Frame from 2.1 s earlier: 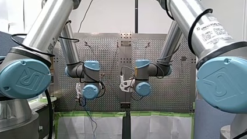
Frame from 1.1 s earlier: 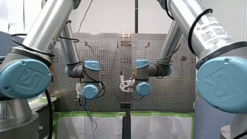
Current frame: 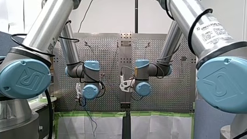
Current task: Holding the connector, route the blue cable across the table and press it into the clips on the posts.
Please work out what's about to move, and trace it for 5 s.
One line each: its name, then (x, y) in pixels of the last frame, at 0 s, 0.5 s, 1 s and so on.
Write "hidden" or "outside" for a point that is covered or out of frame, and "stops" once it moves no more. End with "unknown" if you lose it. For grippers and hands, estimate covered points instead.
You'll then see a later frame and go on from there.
blue cable: (96, 106) (96, 106) (96, 106) (96, 106) (96, 106) (96, 108) (95, 107) (94, 104) (92, 99) (89, 94) (87, 90)
robot's left gripper: (100, 85) (100, 85) (100, 85) (100, 87) (99, 88) (95, 85) (95, 85) (90, 78) (86, 68) (82, 59) (81, 54)
robot's right gripper: (132, 83) (132, 83) (132, 83) (132, 83) (132, 83) (133, 96) (132, 96) (125, 79) (121, 62) (116, 60) (112, 53)

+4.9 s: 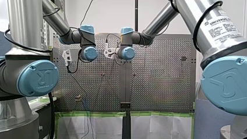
robot's left gripper: (81, 54) (79, 51) (76, 46) (78, 45) (77, 44) (77, 44) (77, 45) (78, 48) (77, 49) stops
robot's right gripper: (112, 55) (110, 48) (107, 48) (107, 44) (106, 47) (107, 45) (107, 44) (108, 45) (108, 46) (109, 46) (110, 47)

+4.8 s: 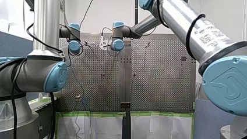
blue cable: (84, 89) (84, 88) (85, 88) (85, 88) (85, 88) (85, 88) (85, 88) (86, 89) (86, 89) (87, 90) (89, 91)
robot's left gripper: (76, 51) (77, 50) (80, 41) (86, 42) (90, 44) (93, 41) (95, 48) (94, 49) (94, 48) (90, 45) (92, 61)
robot's right gripper: (110, 47) (110, 47) (110, 47) (110, 46) (110, 46) (110, 46) (110, 46) (110, 46) (110, 47) (110, 53) (111, 58)

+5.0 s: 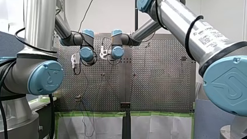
blue cable: (89, 91) (90, 93) (91, 92) (91, 91) (91, 89) (91, 87) (91, 87) (91, 86) (91, 84) stops
robot's left gripper: (92, 61) (93, 68) (95, 73) (96, 77) (95, 75) (93, 75) (92, 74) (95, 72) (95, 77) (95, 76) (94, 78)
robot's right gripper: (111, 58) (112, 65) (113, 74) (115, 73) (118, 78) (120, 78) (121, 77) (123, 76) (126, 75) stops

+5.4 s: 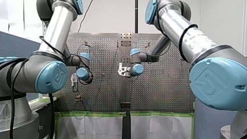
robot's left gripper: (91, 80) (94, 76) (98, 72) (104, 66) (107, 69) (109, 74) (110, 73) (112, 77) (109, 79) (110, 79) (110, 73)
robot's right gripper: (126, 75) (126, 76) (127, 76) (127, 76) (126, 76) (127, 76) (126, 76) (127, 76) (127, 76) (127, 72) (127, 64)

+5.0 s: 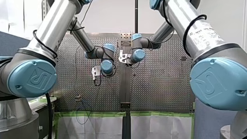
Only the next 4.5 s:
blue cable: (92, 82) (93, 79) (94, 75) (95, 72) (96, 71) (96, 70) (97, 69) stops
robot's left gripper: (110, 73) (112, 62) (111, 52) (111, 44) (112, 48) (111, 44) (111, 46) (110, 49) (109, 49) (107, 50)
robot's right gripper: (127, 64) (129, 58) (129, 47) (130, 42) (132, 43) (132, 42) (133, 44) (137, 45) stops

